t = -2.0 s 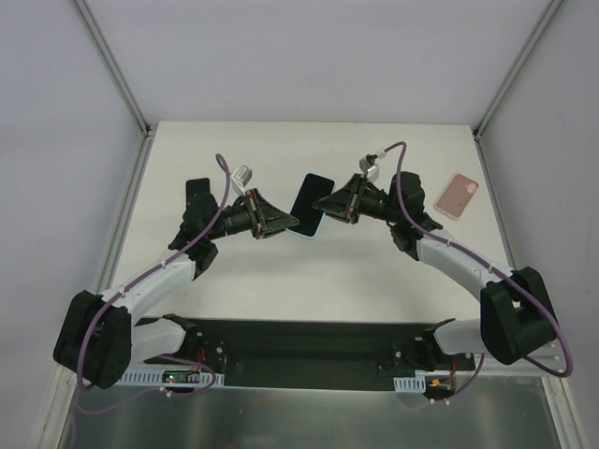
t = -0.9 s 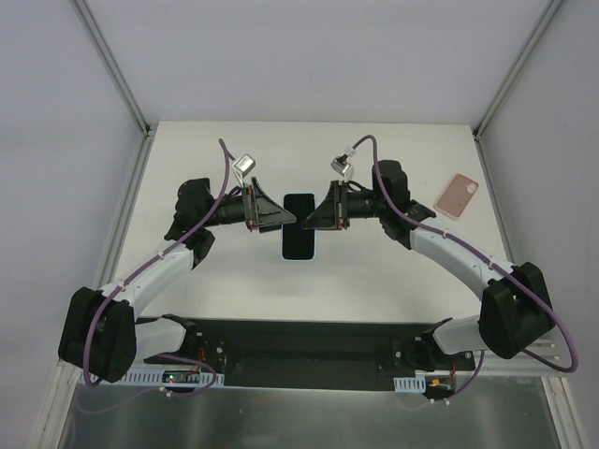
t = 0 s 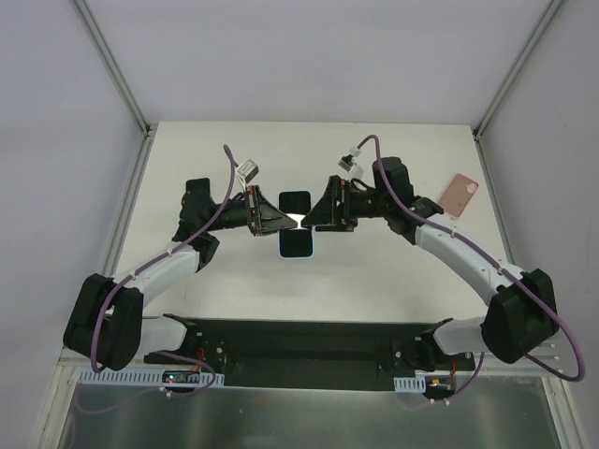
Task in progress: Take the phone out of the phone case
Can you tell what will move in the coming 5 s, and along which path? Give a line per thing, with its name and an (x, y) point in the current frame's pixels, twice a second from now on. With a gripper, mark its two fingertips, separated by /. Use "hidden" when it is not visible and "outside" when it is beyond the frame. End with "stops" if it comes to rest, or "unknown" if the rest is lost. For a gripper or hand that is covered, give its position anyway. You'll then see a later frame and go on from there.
black phone: (296, 224) (293, 216) (292, 215) (290, 216) (286, 217) (283, 216) (282, 203) stops
light blue phone case: (296, 224) (293, 216) (292, 215) (290, 217) (286, 218) (283, 217) (282, 203) stops
robot's left gripper: (296, 222)/(296, 221) (293, 214)/(294, 213) (293, 213)/(293, 212) (291, 213)/(292, 212) (288, 215)/(288, 214) (286, 215)/(287, 213) (283, 202)/(283, 200) stops
robot's right gripper: (303, 222)/(316, 227) (318, 239)/(343, 240) (316, 236)/(344, 237) (314, 234)/(343, 236) (312, 235)/(342, 237) (310, 235)/(341, 237) (319, 257)/(348, 256) (325, 252)/(354, 253) (318, 231)/(343, 234) (314, 232)/(336, 235) (312, 230)/(335, 232)

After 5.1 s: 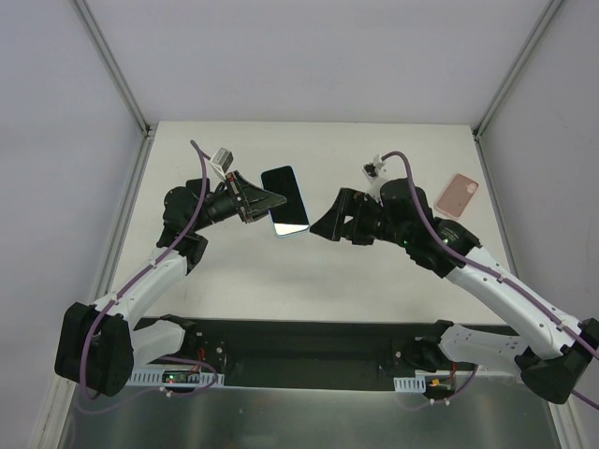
black phone: (285, 201) (284, 199) (284, 199) (284, 199) (282, 199) (280, 199) (278, 192) (271, 185) (272, 184) (276, 184) (292, 193)
light blue phone case: (285, 201) (284, 200) (284, 200) (284, 200) (282, 199) (280, 199) (278, 193) (272, 186) (273, 185) (277, 185) (294, 194)
robot's left gripper: (285, 198)/(285, 197) (284, 198)/(284, 196) (284, 198)/(284, 196) (284, 198)/(284, 196) (283, 197)/(282, 196) (282, 196)/(281, 195) (280, 191)/(279, 190) (275, 184)/(274, 182) (275, 184)/(274, 183) (279, 180)/(278, 179) (296, 213)/(298, 202)
robot's right gripper: (312, 228)/(335, 230) (311, 225)/(335, 229) (312, 224)/(335, 227) (311, 223)/(334, 226) (307, 223)/(330, 227) (298, 224)/(319, 228) (291, 218)/(306, 225) (279, 210)/(291, 218) (278, 208)/(286, 215) (280, 202)/(283, 204) (301, 214)/(303, 214)

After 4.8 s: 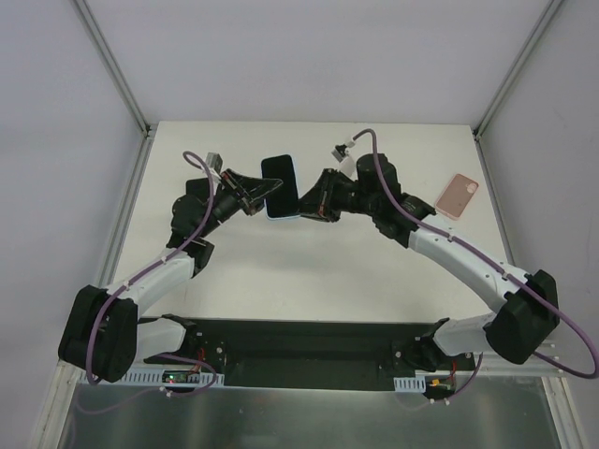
black phone: (281, 186) (315, 207) (313, 238) (298, 247) (288, 245) (279, 243) (274, 241) (274, 241) (275, 241) stops
light blue phone case: (282, 187) (317, 207) (317, 239) (302, 247) (292, 246) (283, 244) (278, 243) (278, 243) (279, 243) stops
robot's left gripper: (285, 187)/(284, 185) (289, 232)/(298, 221) (287, 249)/(302, 236) (280, 260)/(294, 248) (274, 267)/(288, 256) (271, 266)/(283, 257) (267, 257)/(275, 252) (268, 254)/(273, 252) (272, 254)/(275, 253) (273, 253)/(278, 252) (275, 250)/(278, 250)
robot's right gripper: (288, 209)/(289, 209) (326, 223)/(328, 223) (323, 254)/(325, 254) (304, 259)/(305, 258) (296, 260)/(297, 259) (284, 259)/(286, 258) (276, 258)/(278, 258) (275, 258)/(277, 258) (278, 259)/(279, 259) (283, 259)/(285, 259) (286, 256)/(287, 256)

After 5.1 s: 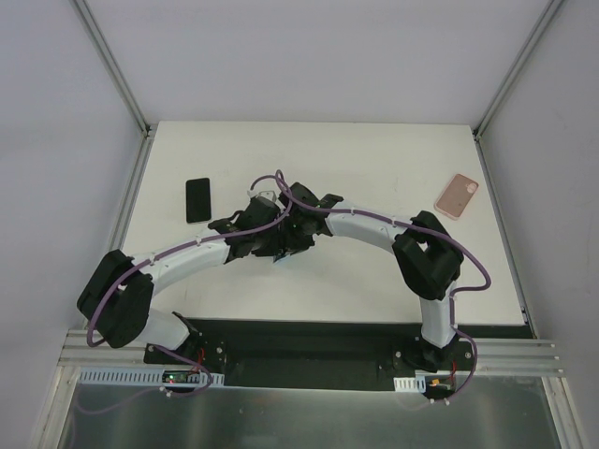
black phone: (278, 238) (276, 235) (277, 233) (277, 233) (270, 236) (238, 237) (234, 226) (233, 214) (227, 220) (215, 243) (206, 251)
light blue phone case: (282, 239) (280, 237) (281, 235) (281, 234) (285, 239) (308, 252) (354, 223) (397, 209) stops
robot's left gripper: (273, 249)/(276, 249) (265, 246)/(268, 246) (265, 244)/(270, 244) (268, 242)/(269, 242) (269, 248)/(270, 248) (238, 243)/(239, 243) (231, 231)/(232, 231) (232, 220)/(233, 220) (223, 222)/(224, 222) (210, 250)/(212, 250) (203, 258)/(222, 259)
robot's right gripper: (284, 255)/(286, 255) (278, 252)/(280, 251) (279, 250)/(281, 250) (279, 248)/(281, 248) (284, 253)/(286, 253) (320, 269)/(322, 269) (366, 235)/(367, 235) (392, 212)/(409, 224) (401, 207)/(424, 221) (404, 215)/(427, 230) (404, 217)/(428, 231)

